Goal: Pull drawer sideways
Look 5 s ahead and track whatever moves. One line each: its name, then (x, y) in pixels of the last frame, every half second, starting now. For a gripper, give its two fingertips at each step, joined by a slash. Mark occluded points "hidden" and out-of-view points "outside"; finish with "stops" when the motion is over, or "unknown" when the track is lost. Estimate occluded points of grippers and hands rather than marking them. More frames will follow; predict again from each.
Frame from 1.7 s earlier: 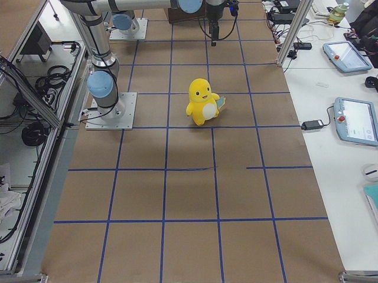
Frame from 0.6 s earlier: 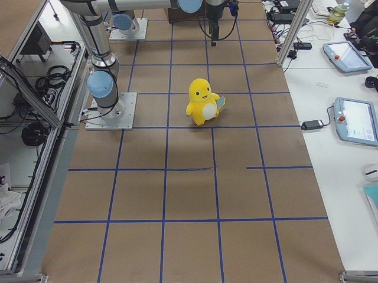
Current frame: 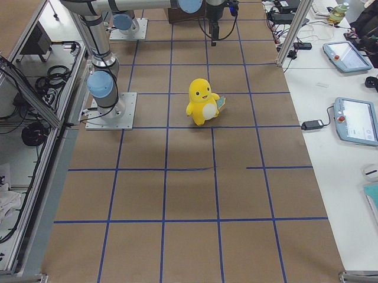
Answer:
robot's left gripper: outside outside outside outside outside/(203, 5) stops

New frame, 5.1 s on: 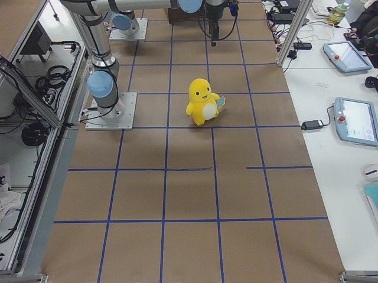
robot's left gripper: outside/(200, 7) outside/(200, 7) outside/(199, 7) outside/(199, 6) outside/(199, 5) outside/(199, 4) outside/(198, 2) stops

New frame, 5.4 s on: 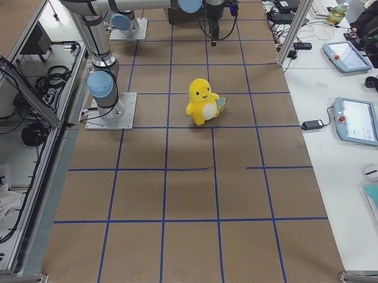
robot's left gripper: outside/(198, 1) outside/(198, 2) (198, 1)/(198, 3) (198, 2)/(198, 4) (198, 2)/(198, 4) (199, 2)/(199, 4) (199, 2)/(199, 4) (200, 3)/(200, 5) (201, 5)/(201, 7) (201, 7)/(202, 9) (202, 8)/(202, 10)

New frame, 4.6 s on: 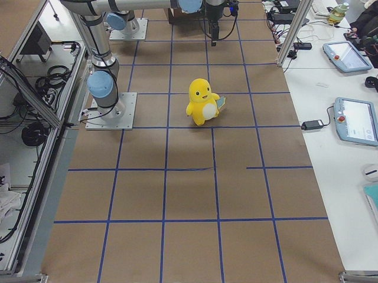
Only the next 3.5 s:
robot's left gripper: (202, 7)/(202, 9) (202, 8)/(202, 11) (201, 8)/(202, 11) (203, 4)/(204, 13) outside/(208, 12) outside outside outside

